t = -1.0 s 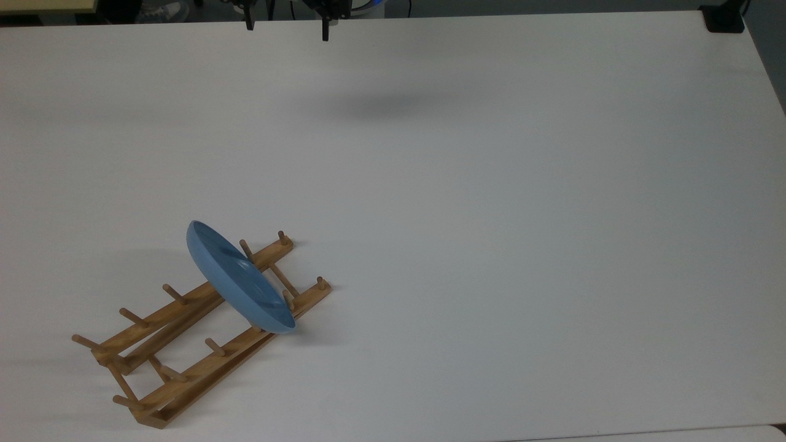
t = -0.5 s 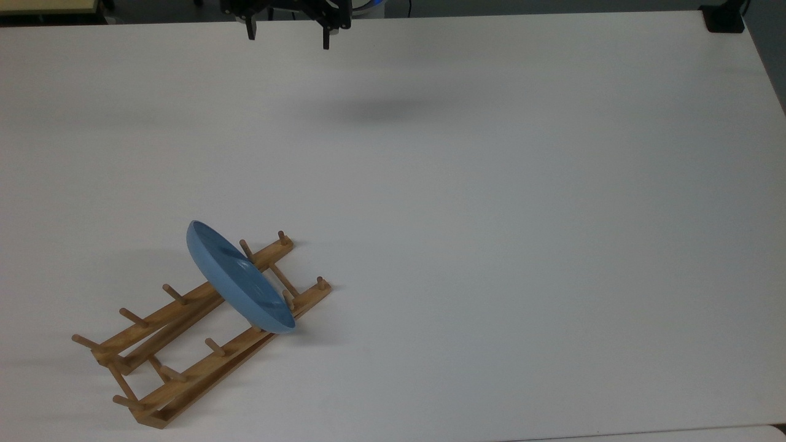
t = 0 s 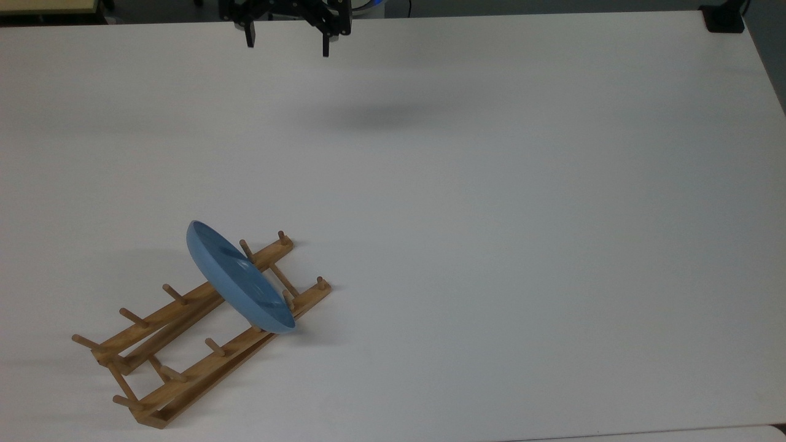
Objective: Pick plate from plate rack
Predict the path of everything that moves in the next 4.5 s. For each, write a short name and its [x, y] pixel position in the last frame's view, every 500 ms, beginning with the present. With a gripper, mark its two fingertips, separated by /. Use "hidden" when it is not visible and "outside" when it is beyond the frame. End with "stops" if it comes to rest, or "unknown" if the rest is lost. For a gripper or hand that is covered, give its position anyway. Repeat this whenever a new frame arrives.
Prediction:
blue plate: [241, 277] [241, 277] [241, 277] [241, 277] [236, 280] [219, 267] [240, 249] [323, 204] [371, 168] [385, 158]
gripper: [255, 44]/[323, 53] [238, 112]/[308, 121] [181, 199]/[240, 213] [179, 233]/[202, 239] [183, 235]/[189, 236] [144, 222]/[149, 223] [162, 211]/[165, 212] [256, 174]/[259, 174] [313, 157]/[316, 156] [327, 165]/[331, 164]

